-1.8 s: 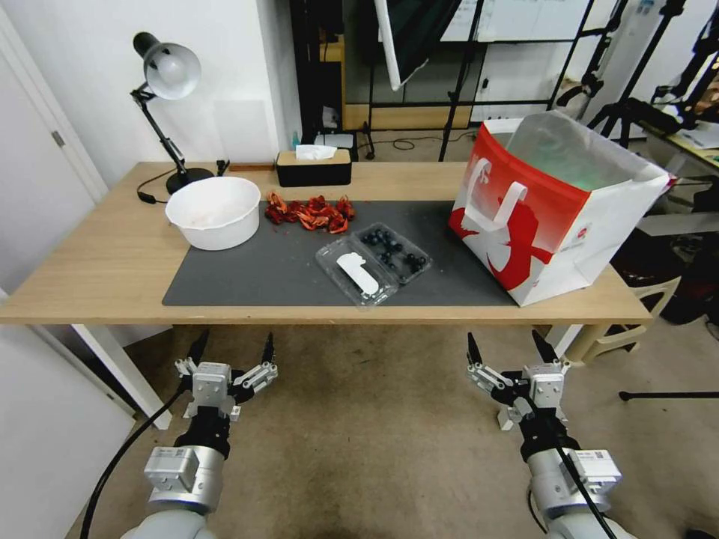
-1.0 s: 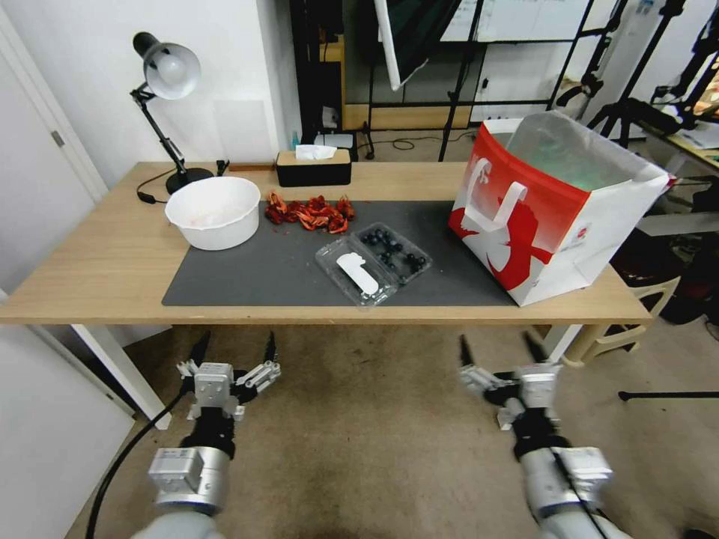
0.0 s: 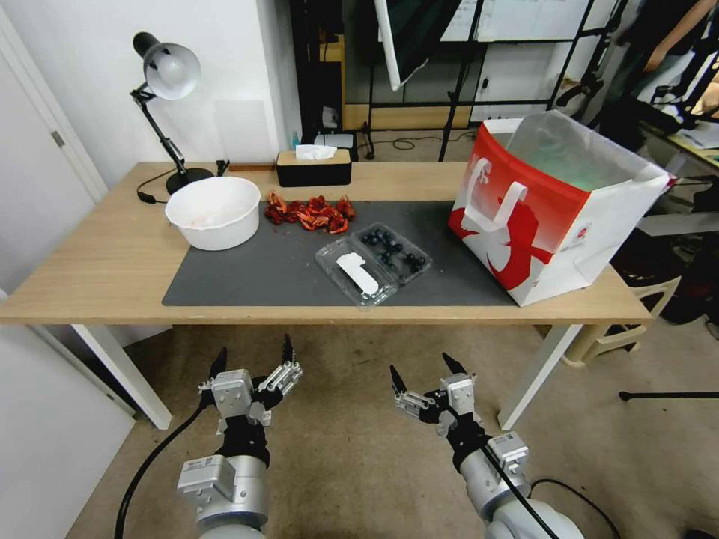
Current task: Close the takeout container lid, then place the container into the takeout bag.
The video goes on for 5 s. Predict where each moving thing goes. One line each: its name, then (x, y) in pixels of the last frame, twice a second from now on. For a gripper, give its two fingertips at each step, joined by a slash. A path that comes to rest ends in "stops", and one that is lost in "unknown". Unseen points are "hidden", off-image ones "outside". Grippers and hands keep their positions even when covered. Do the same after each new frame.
clear plastic takeout container: (373, 263) (373, 263) (373, 263) (373, 263) (373, 263) (373, 263) (373, 263) (373, 263) (371, 263) (365, 261) (359, 260)
robot's left gripper: (228, 349)/(287, 335) (231, 351)/(290, 340) (239, 350)/(297, 342) (252, 347)/(309, 343) (255, 348)/(311, 347) (253, 348)/(309, 347) stops
robot's right gripper: (442, 355)/(392, 368) (448, 337)/(399, 349) (457, 305)/(408, 316) (462, 296)/(423, 288) (432, 283)/(403, 265) (413, 289)/(385, 270) (402, 291)/(374, 272) (396, 292)/(367, 274) (385, 287)/(356, 272) (372, 281)/(340, 269) (355, 281)/(322, 271)

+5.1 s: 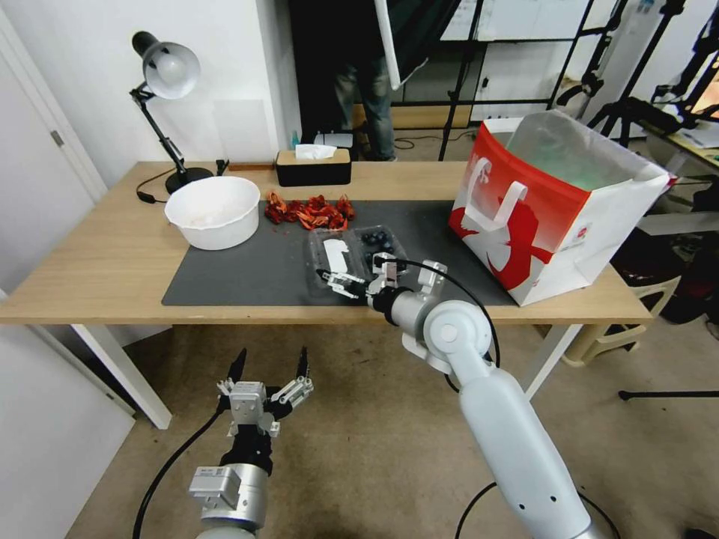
robot's left gripper: (247, 350)/(304, 348) (248, 352)/(304, 350) (246, 353)/(303, 350) (246, 353)/(303, 350) (247, 351)/(304, 349) (249, 351)/(306, 350) (265, 356)/(317, 352) (287, 337)/(320, 316) (319, 309)/(341, 281) (325, 299)/(347, 267) (334, 299)/(356, 265)
robot's right gripper: (352, 281)/(318, 271) (338, 287)/(303, 278) (335, 293)/(300, 285) (347, 296)/(310, 291) (421, 271)/(377, 280) (478, 292)/(426, 301) (478, 325)/(425, 331) (468, 314)/(417, 321) (468, 316)/(417, 324) (470, 317)/(418, 326) (473, 320)/(421, 328)

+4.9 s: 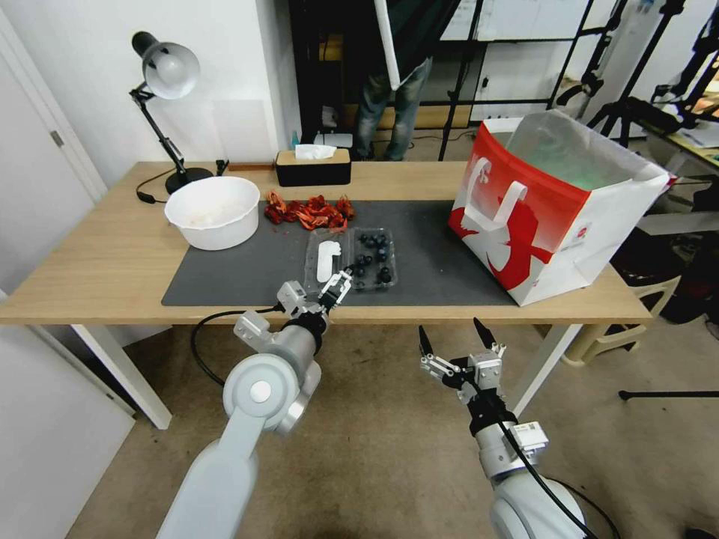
clear plastic takeout container: (351, 259) (351, 259) (351, 259) (352, 255) (355, 252) (368, 252) (374, 252) stops
robot's left gripper: (332, 300)/(354, 267) (341, 297)/(363, 264) (341, 291)/(362, 259) (336, 284)/(356, 252) (334, 264)/(361, 239) (355, 251)/(380, 225) (389, 259)/(414, 234) (387, 263)/(402, 252) (386, 265)/(386, 265) stops
robot's right gripper: (473, 320)/(420, 329) (477, 319)/(424, 327) (477, 321)/(424, 329) (474, 324)/(421, 333) (473, 329)/(420, 338) (476, 330)/(422, 339) (486, 326)/(432, 334) (517, 287)/(466, 285) (478, 263)/(445, 248) (447, 266)/(418, 245) (421, 258)/(392, 239)

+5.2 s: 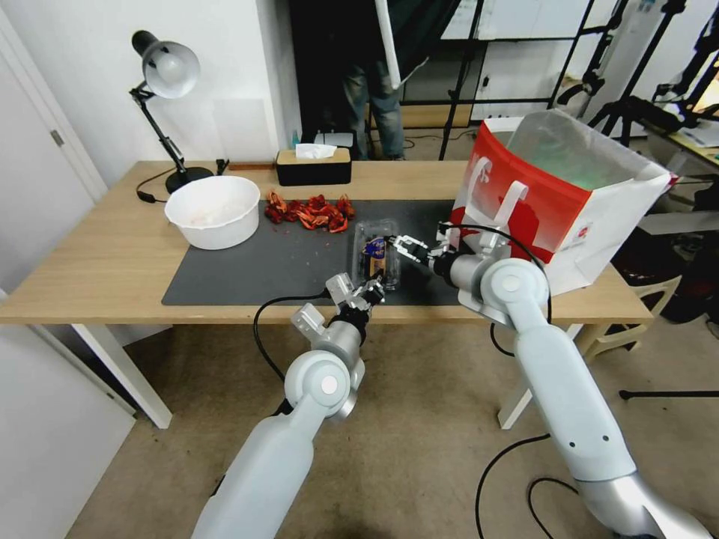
clear plastic takeout container: (376, 254) (376, 254) (375, 254) (376, 257) (376, 249) (376, 241) (415, 180) (519, 100) (582, 101) hidden hidden
robot's left gripper: (382, 271)/(383, 271) (380, 272)/(380, 272) (378, 272)/(378, 272) (373, 272)/(373, 272) (344, 273)/(345, 273) (287, 291)/(310, 288) (248, 334)/(298, 334) (243, 350)/(293, 348) (246, 353)/(295, 351) stops
robot's right gripper: (416, 257)/(386, 238) (400, 260)/(370, 241) (388, 261)/(370, 248) (386, 258)/(383, 256) (386, 253)/(386, 253) (383, 237)/(382, 237) (420, 165)/(420, 165) (538, 91)/(537, 91) (594, 90)/(594, 90) (575, 143)/(565, 134) (589, 135)/(554, 115)

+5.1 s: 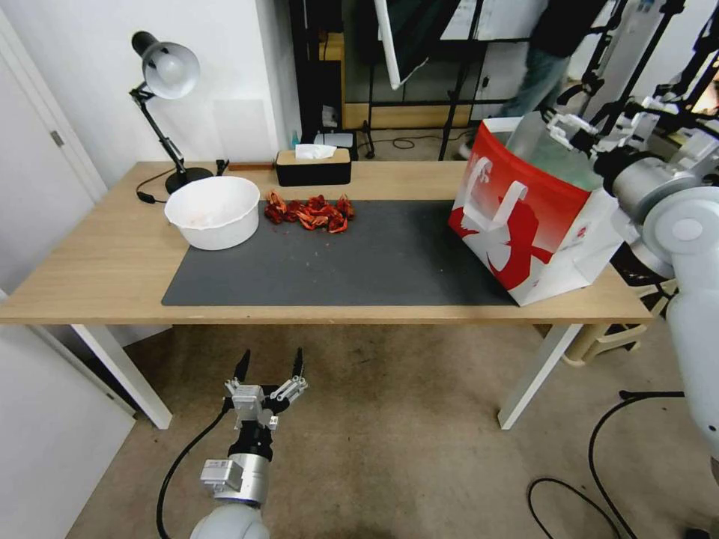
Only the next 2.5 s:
robot's right gripper: (587, 126)/(547, 105) (541, 126)/(492, 122) (508, 203)/(457, 211) (524, 278)/(470, 281) (524, 326)/(471, 326) (518, 336)/(467, 335)

